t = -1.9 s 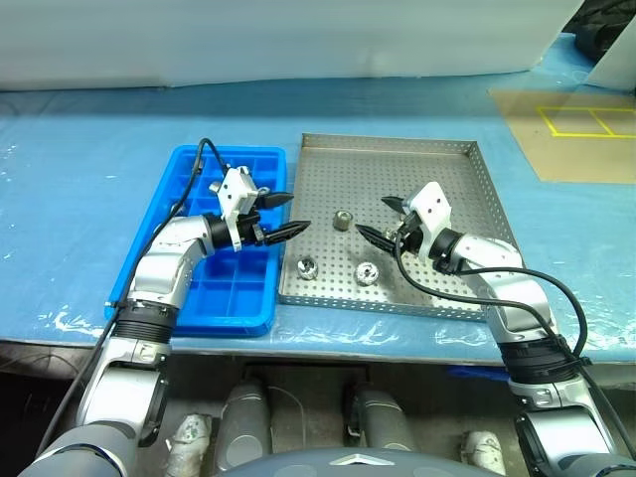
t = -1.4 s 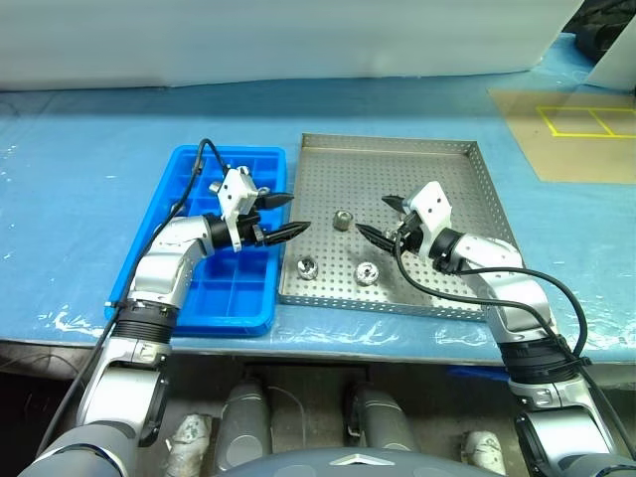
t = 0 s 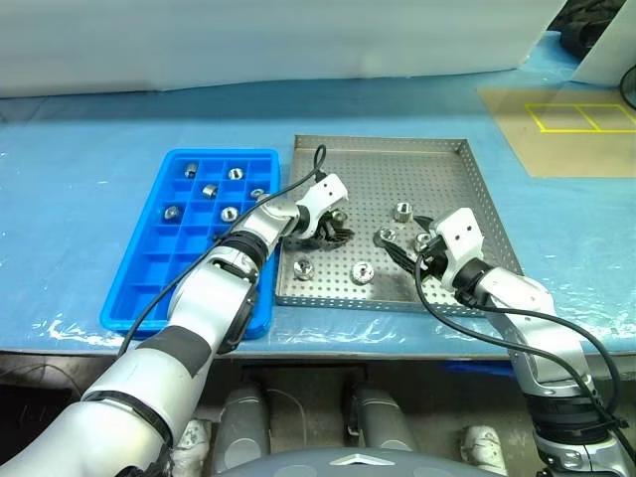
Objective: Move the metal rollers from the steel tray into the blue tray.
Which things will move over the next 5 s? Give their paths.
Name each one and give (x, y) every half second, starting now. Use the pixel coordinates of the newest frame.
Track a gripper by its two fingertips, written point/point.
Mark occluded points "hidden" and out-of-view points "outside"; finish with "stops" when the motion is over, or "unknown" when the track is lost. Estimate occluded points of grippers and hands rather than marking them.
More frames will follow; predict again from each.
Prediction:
metal roller: (338, 219) (332, 220) (328, 222) (296, 198) (202, 206) (167, 233) (175, 242) (185, 247) (179, 252) (151, 268) (134, 286)
metal roller: (385, 237) (377, 236) (375, 237) (383, 237) hidden hidden hidden hidden hidden (385, 239) (366, 234)
metal roller: (362, 272) (356, 271) (354, 273) (359, 274) (372, 277) (386, 280) (386, 279) (384, 278) (381, 276) (362, 273) (347, 272)
metal roller: (303, 268) (298, 269) (296, 272) (299, 271) (312, 270) (325, 269) (326, 267) (325, 266) (321, 266) (302, 269) (289, 273)
metal roller: (402, 212) (395, 211) (393, 211) (400, 212) hidden (440, 225) (436, 223) (435, 222) hidden (403, 214) (383, 209)
metal roller: (424, 242) (416, 241) (416, 241) hidden hidden (461, 260) (458, 258) (456, 256) hidden (424, 245) (405, 239)
left gripper: (343, 211)/(355, 234) (336, 212)/(345, 228) (331, 214)/(340, 232) (305, 189)/(312, 210) (214, 196)/(222, 216) (176, 223)/(188, 237) (178, 226)/(196, 243) (189, 223)/(215, 245) (252, 163)/(278, 193) (334, 183)/(353, 211) (367, 214)/(382, 244)
right gripper: (413, 218)/(380, 238) (420, 219)/(387, 240) (415, 211)/(382, 235) (388, 207)/(359, 232) (319, 179)/(300, 212) (284, 182)/(268, 218) (285, 189)/(270, 224) (292, 191)/(278, 227) (342, 177)/(320, 207) (436, 183)/(399, 204) (477, 206)/(433, 223)

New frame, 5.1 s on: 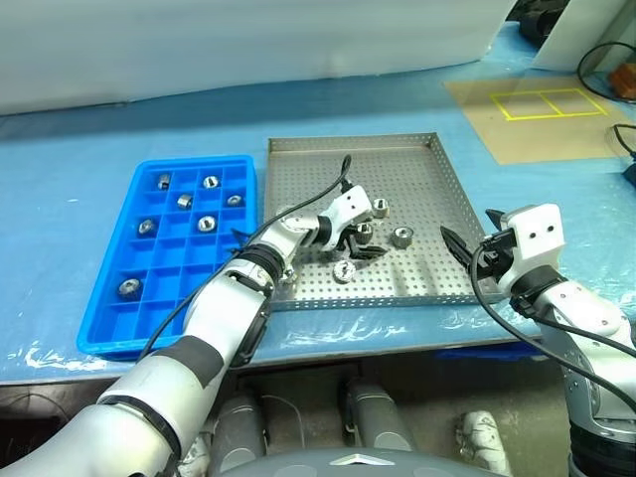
metal roller: (130, 289) (121, 298) (109, 308) (111, 305) hidden hidden hidden (113, 305) (114, 304) (113, 303) (156, 271)
metal roller: (363, 234) (359, 235) (341, 223) (340, 228) (369, 234) (353, 232) (338, 230) (327, 228) (326, 228) (309, 200) (228, 186)
metal roller: (344, 271) (338, 270) (328, 265) (339, 267) (371, 272) (355, 269) (340, 267) (330, 265) (331, 265) (334, 265) (368, 271)
metal roller: (286, 274) (279, 277) (270, 278) (280, 275) (310, 271) (296, 273) (282, 275) (272, 276) (273, 276) (274, 276) (307, 271)
metal roller: (380, 208) (370, 207) (359, 205) (372, 207) (412, 214) (393, 210) (374, 207) (362, 205) (363, 205) (365, 204) hidden
metal roller: (401, 237) (392, 235) (383, 232) (395, 235) (432, 248) (414, 242) (397, 235) (385, 232) (386, 232) (389, 232) (429, 246)
left gripper: (374, 221)/(388, 250) (367, 229)/(379, 249) (347, 213)/(358, 229) (291, 180)/(301, 198) (275, 178)/(287, 199) (300, 193)/(312, 212) (324, 208)/(336, 226) (337, 217)/(349, 233) (336, 217)/(348, 233) (326, 189)/(336, 205) (248, 170)/(257, 193)
right gripper: (485, 211)/(440, 227) (487, 211)/(442, 227) (471, 207)/(429, 224) (436, 194)/(400, 214) (406, 188)/(373, 209) (432, 198)/(396, 217) (458, 208)/(418, 226) (473, 211)/(430, 227) (470, 211)/(427, 227) (447, 198)/(406, 218) (344, 165)/(320, 197)

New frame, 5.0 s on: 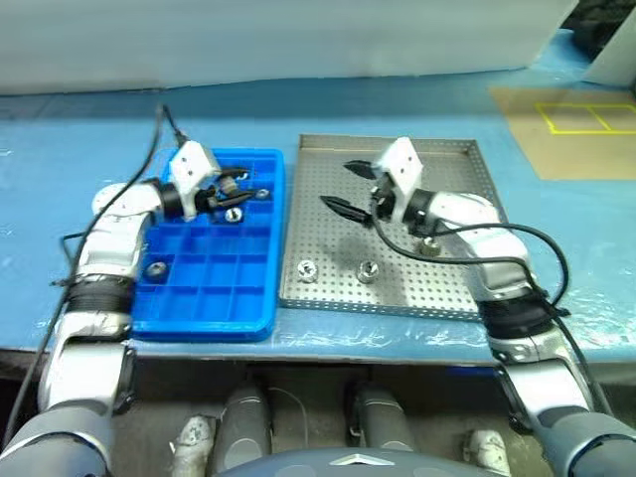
metal roller: (156, 271) (194, 249) hidden hidden hidden hidden hidden hidden hidden (142, 274) (142, 279)
metal roller: (228, 186) (166, 236) (211, 217) (216, 223) (205, 224) (210, 221) (223, 225) (220, 228) hidden (185, 242) (184, 244)
metal roller: (368, 271) (396, 278) (394, 278) (383, 275) (382, 274) (382, 274) (386, 274) (380, 272) (372, 269) (353, 266) (351, 267)
metal roller: (307, 271) (334, 269) (332, 269) (321, 268) (322, 267) (321, 267) (326, 266) (319, 266) (312, 265) (293, 268) (293, 271)
metal roller: hidden (448, 226) hidden hidden hidden hidden hidden hidden (415, 216) (393, 209) (390, 210)
metal roller: (429, 246) (469, 261) hidden hidden hidden hidden hidden hidden (435, 249) (414, 241) (412, 240)
left gripper: (248, 170)/(257, 193) (187, 215)/(205, 233) (223, 195)/(240, 213) (223, 203)/(239, 218) (211, 205)/(229, 218) (212, 199)/(234, 214) (215, 195)/(238, 217) (237, 185)/(259, 215) (296, 191)/(314, 222) (332, 221)/(337, 254) (356, 232)/(358, 267)
right gripper: (344, 165)/(320, 197) (284, 181)/(273, 220) (305, 186)/(294, 222) (337, 185)/(318, 219) (334, 186)/(315, 219) (336, 188)/(317, 220) (338, 189)/(318, 221) (342, 188)/(322, 220) (393, 193)/(367, 222) (444, 212)/(410, 236) (454, 223)/(417, 245)

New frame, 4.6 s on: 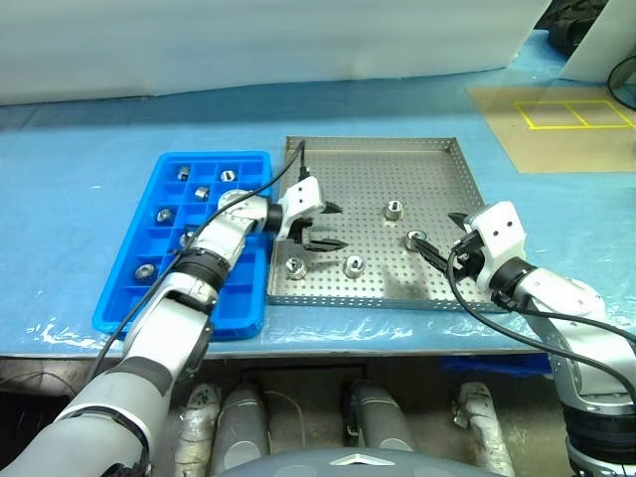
metal roller: (145, 273) (141, 280) (137, 285) (134, 288) (132, 289) (142, 281) (169, 262) (181, 253) (181, 254) (181, 254) hidden
metal roller: (188, 241) (183, 245) (180, 249) (177, 252) (175, 253) hidden hidden (224, 229) (224, 229) (224, 229) hidden
metal roller: (354, 266) (350, 267) (348, 268) (344, 259) (333, 243) (284, 208) (212, 225) (186, 269) (187, 281) (202, 286) (200, 287)
metal roller: (295, 268) (292, 271) (289, 273) (286, 274) (285, 274) (295, 273) (316, 271) stops
metal roller: (394, 210) (389, 210) (385, 210) (381, 209) (380, 209) (386, 210) hidden hidden hidden hidden hidden
metal roller: (415, 241) (411, 240) (407, 240) (404, 238) (403, 238) (415, 243) (439, 253) hidden hidden hidden (445, 255)
left gripper: (343, 210)/(348, 245) (359, 237)/(360, 273) (370, 259)/(370, 293) (364, 251)/(366, 277) (352, 235)/(357, 254) (306, 196)/(313, 217) (232, 207)/(243, 229) (205, 250)/(219, 268) (201, 258)/(216, 277) (198, 240)/(221, 263) (264, 195)/(282, 224)
right gripper: (447, 215)/(413, 237) (455, 225)/(418, 247) (462, 234)/(423, 254) (462, 232)/(423, 254) (450, 224)/(414, 247) (387, 191)/(362, 224) (320, 190)/(306, 229) (297, 207)/(292, 248) (297, 210)/(294, 253) (301, 207)/(294, 248) (349, 211)/(336, 247)

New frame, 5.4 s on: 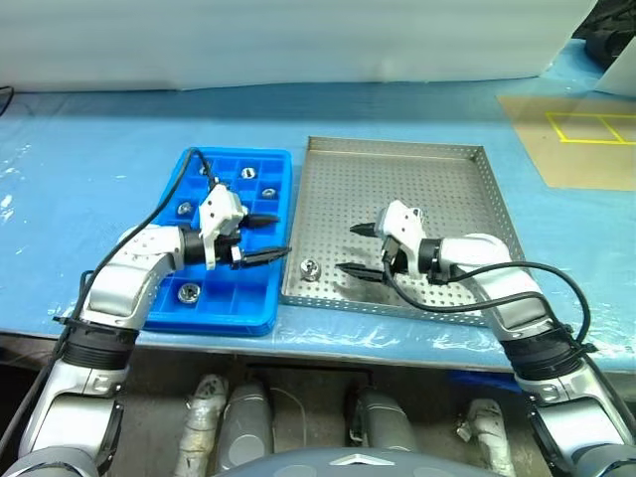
metal roller: (189, 293) hidden hidden hidden (196, 288) (202, 285) (203, 284) (202, 285) (198, 287) stops
metal roller: (309, 269) (315, 268) (316, 268) (303, 247) (287, 220) (270, 235) (276, 238) (279, 235) (273, 235) stops
metal roller: (414, 217) (420, 220) (422, 221) hidden hidden (430, 223) (431, 223) (429, 224) (426, 219) (425, 220) (420, 207)
left gripper: (279, 219)/(292, 248) (263, 258)/(269, 291) (260, 255)/(269, 286) (239, 242)/(249, 273) (215, 225)/(225, 255) (190, 223)/(208, 251) (193, 224)/(211, 252) (234, 225)/(248, 255) (248, 225)/(258, 255) stops
right gripper: (350, 229)/(335, 265) (321, 245)/(310, 280) (311, 250)/(304, 286) (300, 231)/(292, 262) (285, 207)/(276, 233) (268, 223)/(262, 244) (269, 211)/(262, 242) (380, 169)/(359, 190) (414, 188)/(390, 204) (420, 207)/(403, 219) (413, 198)/(397, 210)

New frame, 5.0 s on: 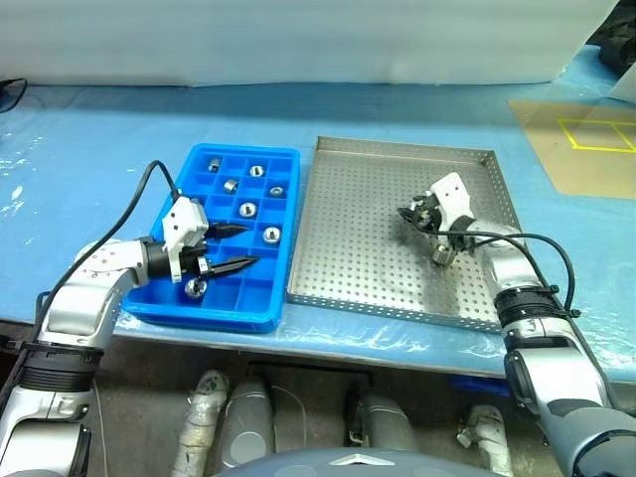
metal roller: hidden (174, 256) (177, 255) (179, 254) (178, 254) hidden hidden hidden hidden hidden (187, 248)
metal roller: (215, 231) (217, 231) (220, 229) (222, 228) (221, 229) (224, 229) (206, 235) hidden (205, 236) (216, 231) (230, 225)
metal roller: (196, 288) (197, 287) (200, 286) (202, 284) (201, 284) (201, 284) (183, 292) (182, 294) (184, 293) (194, 287) (206, 279)
metal roller: (271, 236) (273, 236) hidden hidden hidden (280, 235) hidden hidden hidden hidden (285, 232)
metal roller: (420, 207) (310, 210) (269, 242) (238, 245) (237, 257) (241, 263) hidden (221, 270) (223, 269) (233, 265) (245, 259)
metal roller: (443, 255) hidden (450, 259) (452, 260) (452, 260) (453, 261) (431, 252) (431, 249) (417, 248) (341, 250) (274, 256)
left gripper: (248, 229)/(259, 258) (214, 227)/(228, 256) (196, 235)/(214, 263) (170, 227)/(191, 254) (179, 224)/(199, 251) (236, 224)/(248, 253) (302, 233)/(310, 264) (307, 234)/(314, 265) (298, 237)/(306, 268) (241, 240)/(253, 271) (193, 246)/(211, 276)
right gripper: (413, 198)/(397, 210) (298, 198)/(290, 219) (253, 232)/(250, 255) (225, 234)/(221, 258) (263, 220)/(252, 247) (365, 165)/(342, 198) (434, 212)/(405, 236) (440, 230)/(411, 247) (413, 238)/(399, 252) (331, 242)/(325, 262) (258, 249)/(261, 274)

